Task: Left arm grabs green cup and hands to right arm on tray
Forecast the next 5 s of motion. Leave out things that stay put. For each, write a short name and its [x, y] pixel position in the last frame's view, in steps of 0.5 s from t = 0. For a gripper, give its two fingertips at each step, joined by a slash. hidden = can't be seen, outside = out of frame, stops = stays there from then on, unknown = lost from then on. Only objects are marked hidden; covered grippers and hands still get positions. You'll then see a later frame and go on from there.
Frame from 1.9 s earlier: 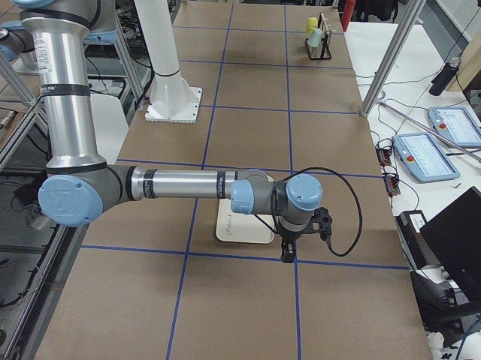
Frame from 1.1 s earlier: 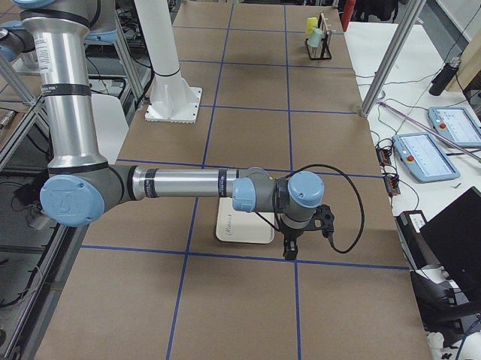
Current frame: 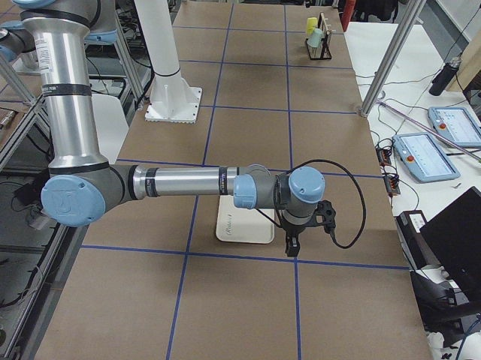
robot's left gripper: [308, 2]/[308, 8] [309, 12]/[312, 18] [309, 23]/[313, 30] [310, 26]/[314, 34] [310, 30]/[314, 37] [310, 33]/[314, 41] [311, 35]/[315, 42] [312, 33]/[315, 41] [314, 31]/[317, 39] stops

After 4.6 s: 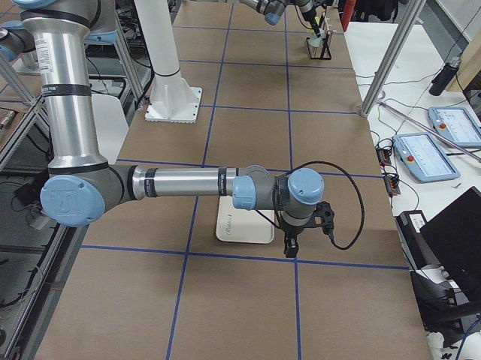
pale green cup: [315, 38] [315, 38] [315, 38] [315, 38] [315, 38] [316, 36] [317, 34] [319, 31] [321, 23] [323, 15] [322, 12]
robot's left gripper: [316, 30]/[319, 37] [316, 30]/[319, 37] [316, 30]/[319, 38] [316, 30]/[319, 38] [316, 31]/[319, 38] [316, 32]/[319, 37] [318, 29]/[321, 34] [319, 25]/[322, 30] [319, 16]/[322, 21] [323, 6]/[326, 11] [323, 4]/[327, 7]
robot's right gripper: [285, 226]/[287, 252] [285, 226]/[287, 252] [285, 226]/[287, 252] [284, 226]/[287, 253] [284, 226]/[287, 253] [284, 226]/[286, 253] [284, 226]/[286, 252] [284, 226]/[286, 252] [284, 226]/[286, 252] [288, 219]/[291, 246] [293, 210]/[299, 236]

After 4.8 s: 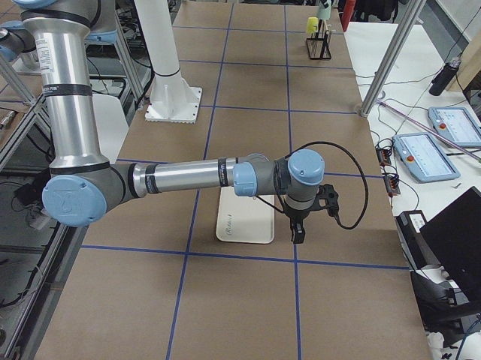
pale green cup: [324, 10] [319, 16] [315, 22] [314, 26] [312, 24] [304, 27] [292, 35] [286, 38] [282, 37] [277, 39] [273, 41]
robot's left gripper: [323, 3]/[327, 8] [320, 6]/[325, 8] [314, 17]/[320, 17] [311, 26]/[318, 23] [307, 20]/[316, 14] [298, 33]/[306, 24] [286, 41]/[294, 29] [280, 41]/[287, 29] [277, 41]/[284, 29] [275, 42]/[282, 30] [268, 47]/[276, 35]
robot's right gripper: [290, 213]/[295, 239] [303, 201]/[308, 226] [312, 180]/[313, 204] [311, 156]/[308, 180] [316, 125]/[312, 148] [313, 93]/[309, 115] [307, 69]/[305, 92] [299, 52]/[298, 75] [292, 39]/[293, 61] [282, 35]/[286, 57] [276, 31]/[282, 52]

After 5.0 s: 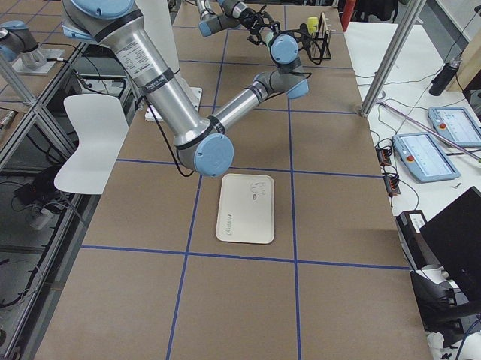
robot's right gripper: [277, 31]/[282, 52] [276, 31]/[280, 49] [275, 29]/[279, 46] [278, 28]/[281, 45] [275, 29]/[279, 46] [275, 32]/[277, 48] [274, 32]/[277, 48] [273, 34]/[276, 49] [271, 34]/[274, 49] [270, 33]/[273, 49] [267, 33]/[270, 49]

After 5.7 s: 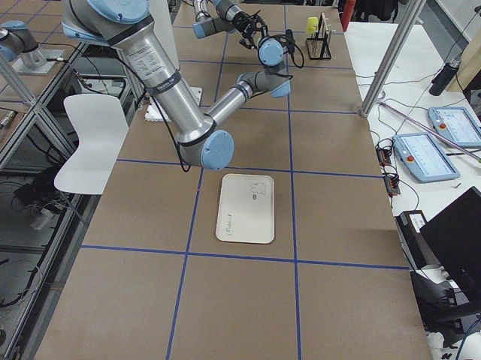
pale green cup: [265, 47] [265, 47] hidden hidden hidden hidden hidden hidden hidden [312, 165] [281, 177]
robot's left gripper: [260, 51]/[268, 39] [260, 51]/[268, 39] [260, 51]/[268, 39] [258, 52]/[269, 37] [257, 52]/[269, 35] [257, 53]/[267, 36] [258, 56]/[265, 42] [262, 61]/[266, 53] [269, 56]/[273, 50] [276, 49]/[280, 44] [277, 47]/[282, 43]
robot's right gripper: [265, 35]/[267, 50] [265, 38]/[266, 47] [265, 41]/[266, 45] [265, 42]/[265, 43] [268, 44]/[268, 45] [290, 55]/[290, 55] [305, 83]/[305, 83] [313, 109]/[314, 110] [316, 137]/[316, 137] [307, 156]/[308, 157] [275, 169]/[276, 170]

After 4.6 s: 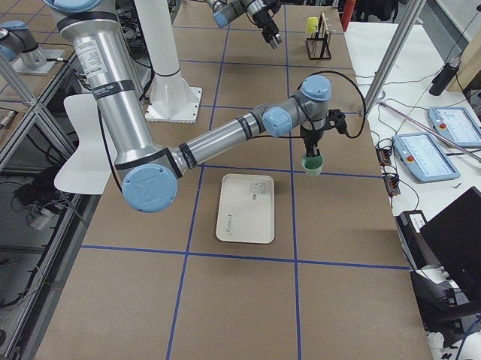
pale green cup: [312, 165] [279, 179] [258, 191] [254, 195] [250, 199] [248, 199] [247, 199] [247, 199] [247, 199] hidden hidden
robot's left gripper: [277, 49]/[281, 44] [277, 47]/[282, 43] [278, 47]/[281, 44] [280, 42]/[281, 45] [280, 26]/[278, 32] [279, 15]/[276, 21] [279, 9]/[276, 17] outside/[273, 7] outside/[269, 6] outside/[264, 2] outside
robot's right gripper: [304, 157]/[305, 158] [272, 171]/[272, 172] [254, 185]/[254, 185] [248, 189]/[249, 189] [247, 190]/[247, 191] [248, 178]/[254, 192] [266, 168]/[272, 187] [286, 177]/[290, 197] [282, 208]/[284, 233] [275, 213]/[274, 239] [273, 214]/[272, 240]

